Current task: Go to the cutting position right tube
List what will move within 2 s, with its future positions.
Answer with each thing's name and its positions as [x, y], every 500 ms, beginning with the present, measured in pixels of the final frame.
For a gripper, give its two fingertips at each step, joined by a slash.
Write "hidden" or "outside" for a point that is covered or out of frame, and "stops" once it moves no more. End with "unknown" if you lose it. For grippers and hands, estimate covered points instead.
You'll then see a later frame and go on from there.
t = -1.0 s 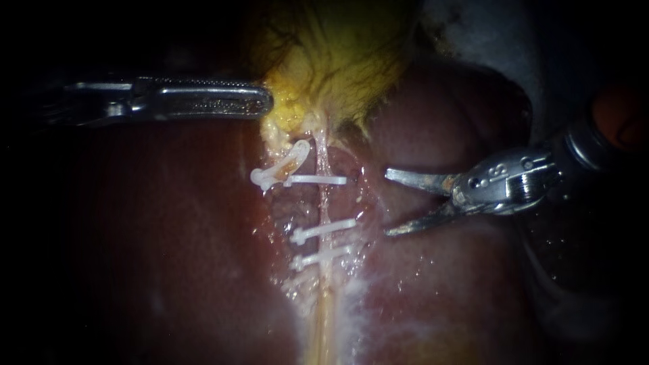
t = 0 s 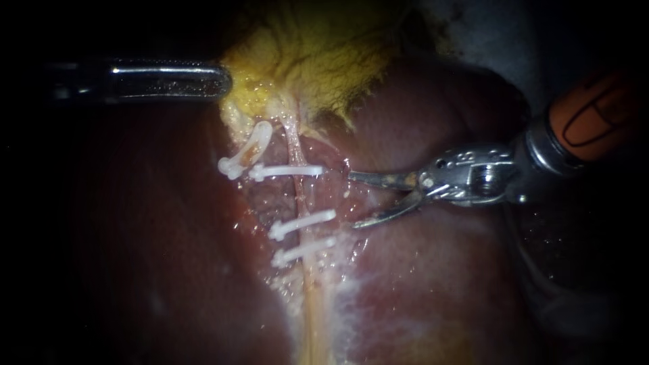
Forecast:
right gripper: [347, 175]/[354, 226] [305, 177]/[309, 222] [264, 179]/[265, 217] [251, 187]/[264, 223] [238, 194]/[263, 229]

